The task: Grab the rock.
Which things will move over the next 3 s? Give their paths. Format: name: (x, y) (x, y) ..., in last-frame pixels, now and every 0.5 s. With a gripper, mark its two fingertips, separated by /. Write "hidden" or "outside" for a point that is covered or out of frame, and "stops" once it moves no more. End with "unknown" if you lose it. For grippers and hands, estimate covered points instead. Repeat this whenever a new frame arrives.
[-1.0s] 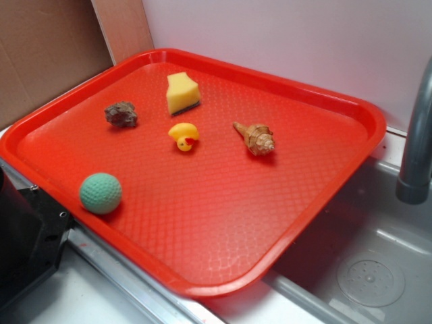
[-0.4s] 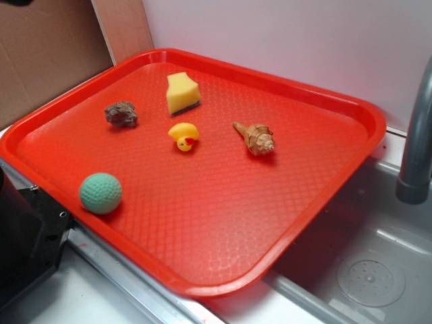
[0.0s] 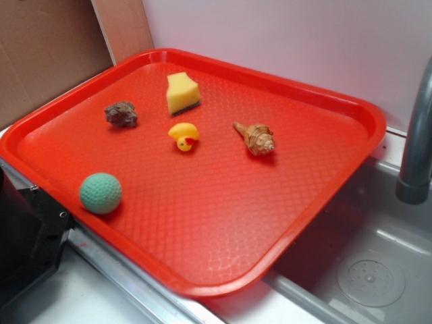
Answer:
robot's right gripper: outside (25, 44)/(83, 26) (61, 93)/(112, 78) (82, 118)/(130, 103) (97, 120)/(141, 107) (110, 112)/(138, 103) (108, 83)/(137, 79)

